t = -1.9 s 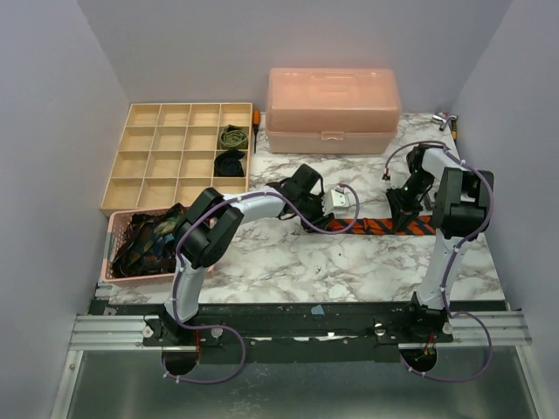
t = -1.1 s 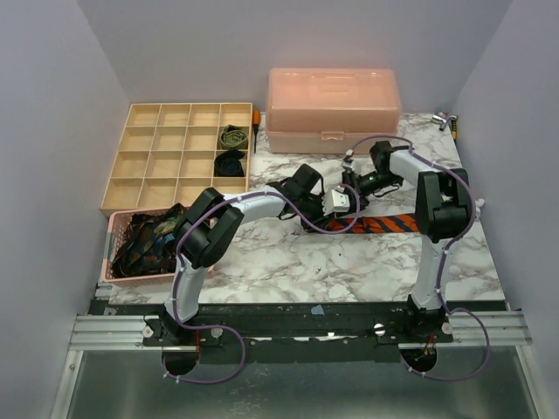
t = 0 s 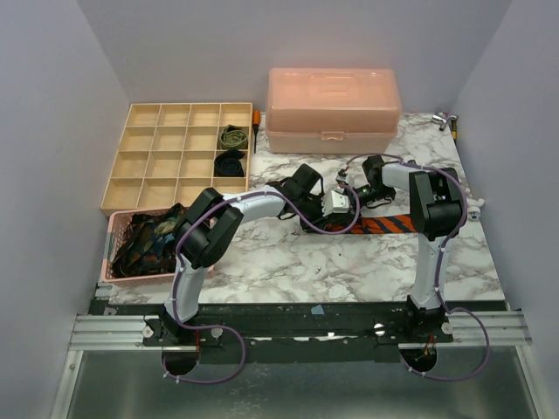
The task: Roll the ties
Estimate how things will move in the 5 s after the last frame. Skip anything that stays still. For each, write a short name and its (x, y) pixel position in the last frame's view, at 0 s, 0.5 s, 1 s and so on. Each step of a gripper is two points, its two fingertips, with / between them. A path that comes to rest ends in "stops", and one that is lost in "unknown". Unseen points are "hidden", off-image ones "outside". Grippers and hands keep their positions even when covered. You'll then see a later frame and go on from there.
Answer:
robot's left gripper: (321, 225)/(322, 233) (323, 224)/(324, 237) (317, 224)/(318, 245) (321, 222)/(324, 243) (323, 226)/(325, 236) (323, 226)/(324, 235) (321, 226)/(323, 235) (319, 230)/(321, 239) (319, 229)/(321, 238) (319, 230)/(321, 239) (314, 220)/(321, 246)
robot's right gripper: (326, 225)/(327, 225) (329, 230)/(329, 230) (332, 231)/(332, 231) (329, 233)/(329, 233) (330, 234)/(330, 234) (341, 226)/(343, 227) (347, 242)/(348, 243) (345, 242)/(350, 244) (329, 227)/(336, 232) (324, 234)/(325, 234) (330, 240)/(330, 240)

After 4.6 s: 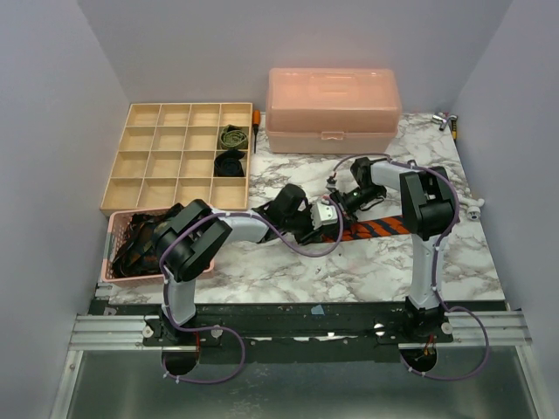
orange and navy striped tie: (376, 228) (375, 228) (374, 228) (373, 229) (371, 227) (369, 231) (370, 249) stops
robot's left gripper: (319, 229)/(321, 239) (313, 217)/(321, 245) (315, 223)/(321, 251) (327, 222)/(331, 245) (327, 232)/(328, 244) (323, 243)/(322, 255) (317, 249)/(317, 259) (316, 242)/(318, 253) (317, 242)/(318, 252) (317, 242)/(319, 252) (318, 239)/(322, 259)
robot's right gripper: (325, 234)/(325, 234) (331, 240)/(331, 240) (334, 239)/(334, 239) (335, 240)/(335, 240) (334, 242)/(334, 242) (336, 235)/(341, 238) (350, 250)/(353, 251) (347, 234)/(356, 235) (329, 236)/(336, 240) (328, 243)/(328, 243) (332, 243)/(332, 243)

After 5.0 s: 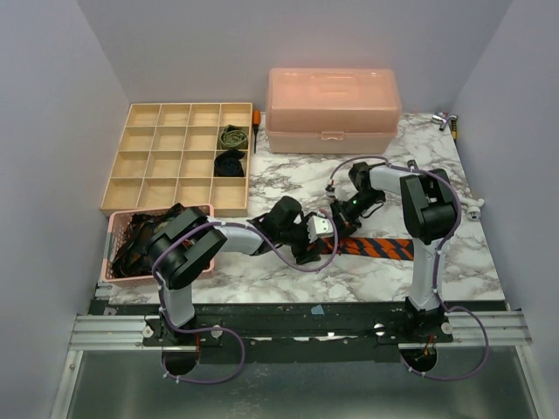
orange and navy striped tie: (370, 248) (368, 244) (366, 239) (366, 238) (367, 238) (363, 238) (365, 237) (364, 236) stops
robot's left gripper: (318, 239)/(322, 259) (326, 240)/(329, 250) (321, 238)/(323, 247) (321, 238)/(323, 247) (321, 235)/(324, 250) (318, 229)/(322, 252) (332, 235)/(333, 244) (330, 234)/(331, 244) (329, 234)/(330, 244) (324, 230)/(327, 249) (322, 226)/(326, 245)
robot's right gripper: (332, 243)/(332, 243) (333, 243)/(333, 243) (330, 230)/(336, 230) (326, 237)/(331, 239) (328, 241)/(328, 241) (333, 244)/(333, 244) (334, 243)/(334, 243) (331, 234)/(338, 237) (326, 235)/(330, 237) (331, 241)/(331, 241) (334, 242)/(334, 242)

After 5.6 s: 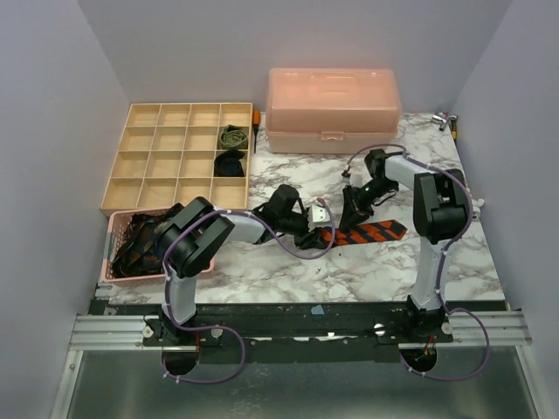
robot's left gripper: (324, 235)/(325, 245) (322, 235)/(323, 245) (322, 235)/(323, 245) (321, 232)/(323, 241) (319, 227)/(323, 247) (326, 228)/(328, 236) (326, 228)/(328, 236) (325, 225)/(327, 233) (325, 226)/(328, 235) (325, 226)/(328, 235) (321, 226)/(326, 248)
robot's right gripper: (340, 229)/(342, 230) (337, 225)/(341, 227) (331, 231)/(339, 237) (328, 229)/(328, 229) (328, 231)/(328, 231) (330, 231)/(330, 231) (346, 227)/(348, 228) (348, 230)/(350, 231) (339, 224)/(347, 228) (332, 232)/(333, 233) (337, 236)/(337, 236)

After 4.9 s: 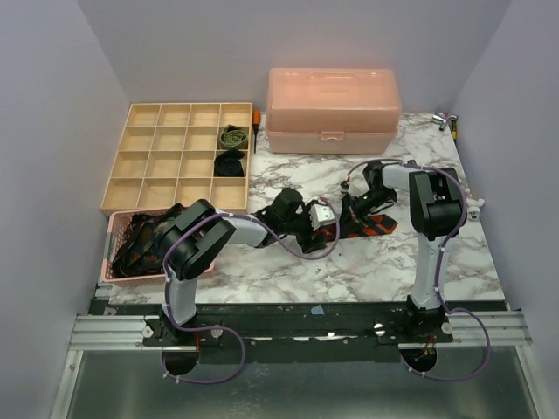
orange and navy striped tie: (356, 228) (353, 223) (352, 230) (352, 231) (351, 231) (349, 228) (348, 228) (348, 230) (346, 233) (344, 236) (343, 237)
robot's left gripper: (321, 225)/(327, 245) (324, 222)/(329, 246) (328, 232)/(331, 243) (324, 237)/(326, 246) (324, 235)/(327, 248) (322, 232)/(328, 253) (332, 227)/(337, 237) (327, 233)/(329, 241) (327, 235)/(328, 243) (323, 238)/(324, 246) (320, 228)/(323, 236)
robot's right gripper: (336, 236)/(336, 236) (338, 234)/(338, 234) (337, 241)/(339, 242) (331, 231)/(338, 235) (331, 235)/(331, 235) (337, 234)/(337, 234) (337, 234)/(337, 234) (341, 194)/(360, 195) (334, 226)/(348, 231) (343, 236)/(347, 240) (344, 241)/(346, 243)

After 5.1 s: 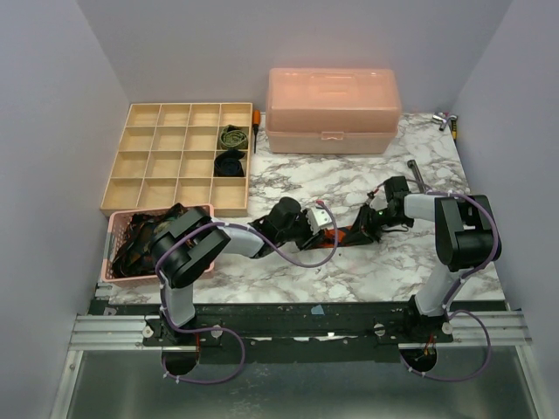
robot's right gripper: (344, 241)/(346, 243) (332, 223)/(346, 234) (327, 232)/(334, 236) (325, 231)/(330, 234) (333, 238)/(333, 238) (330, 240)/(330, 240) (329, 238)/(329, 238) (339, 228)/(342, 228) (342, 242)/(342, 242) (341, 239)/(341, 239) (329, 225)/(338, 227)

